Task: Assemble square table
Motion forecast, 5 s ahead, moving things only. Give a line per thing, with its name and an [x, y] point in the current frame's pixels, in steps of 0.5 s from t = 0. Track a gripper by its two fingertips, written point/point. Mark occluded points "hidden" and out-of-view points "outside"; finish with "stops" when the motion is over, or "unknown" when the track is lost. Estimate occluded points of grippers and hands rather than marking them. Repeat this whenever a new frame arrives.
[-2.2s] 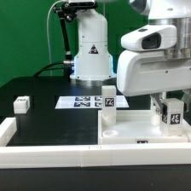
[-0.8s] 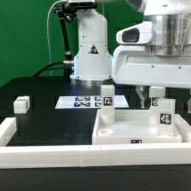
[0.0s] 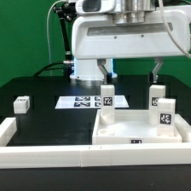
gripper: [112, 83]/[148, 82] [112, 85]/[148, 84] [74, 92]/[107, 92] [46, 93]/[77, 93] [24, 95]/[53, 97] [6, 97]/[34, 99] [9, 99]/[36, 101] [9, 100]/[35, 102] [7, 101]/[32, 100] [9, 103]/[34, 101] [8, 101]/[33, 99]

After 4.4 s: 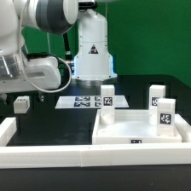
white table leg: [22, 104] [22, 104] [22, 104] [22, 104] [22, 104] [23, 104] [26, 102] [31, 95] [36, 88] [38, 84] [37, 83]
gripper: [11, 103]/[36, 100] [8, 101]/[33, 99] [9, 101]/[34, 99] [12, 103]/[36, 103] [12, 105]/[36, 105] [16, 105]/[31, 105] [19, 105]/[29, 105] [26, 93]/[37, 93] [28, 87]/[39, 87] [36, 82]/[48, 82] [33, 81]/[45, 81]

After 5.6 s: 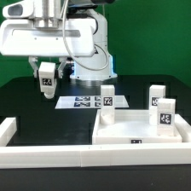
white table leg: [48, 80] [68, 64] [87, 48] [104, 36] [117, 32] [121, 39] [113, 53] [99, 68] [100, 77] [101, 86] [100, 96]
gripper: [41, 77]/[54, 77] [35, 71]/[48, 72] [60, 57]/[74, 57] [96, 31]/[111, 30] [98, 32]/[114, 30] [117, 37]/[132, 35] [111, 43]/[127, 42] [92, 61]/[107, 61] [90, 82]/[106, 81] [94, 85]/[109, 84] [90, 94]/[105, 94]

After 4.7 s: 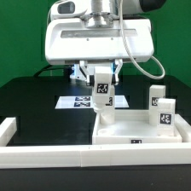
white table leg: [102, 89] [100, 100] [98, 107] [99, 110] [102, 113] [104, 114] stops
gripper: [94, 85]/[109, 84] [88, 98]/[104, 97] [88, 104]/[104, 102] [95, 105]/[111, 103] [97, 109]/[113, 107] [95, 112]/[110, 111] [96, 112]/[112, 110] [92, 114]/[119, 111] [88, 115]/[123, 111] [85, 103]/[120, 98] [92, 104]/[126, 96]

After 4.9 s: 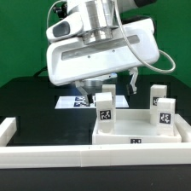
white square tabletop: [136, 127] [136, 127] [136, 127] [136, 127] [136, 127] [136, 127] [136, 127] [138, 127] [141, 126] [142, 127] [142, 128]
white table leg: [105, 114] [105, 114] [105, 114] [105, 114] [105, 114] [105, 114] [105, 114] [106, 114] [107, 113] [112, 113] [112, 113]
white table leg: [166, 118] [166, 118] [166, 118] [166, 118] [166, 118] [166, 118] [166, 118] [168, 117] [171, 116] [173, 117] [173, 117]
gripper: [93, 103]/[127, 96] [93, 103]/[127, 93] [91, 104]/[125, 94] [87, 105]/[122, 98] [87, 104]/[122, 99] [91, 107]/[126, 103] [96, 107]/[112, 105] [96, 107]/[112, 105] [99, 106]/[114, 105] [109, 106]/[118, 106] [114, 105]/[121, 107]

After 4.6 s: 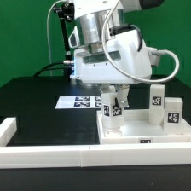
white table leg: [113, 113] [112, 113] [112, 114] [112, 115] [112, 115] [113, 115] [114, 115] [112, 115] [111, 115] [112, 116] [114, 116]
gripper: [111, 105]/[119, 107] [112, 105]/[123, 107] [104, 108]/[130, 108] [100, 109]/[133, 106] [97, 111]/[131, 106] [99, 109]/[132, 102] [105, 107]/[123, 104] [104, 107]/[120, 104] [101, 108]/[116, 107] [105, 107]/[116, 108] [106, 107]/[119, 109]

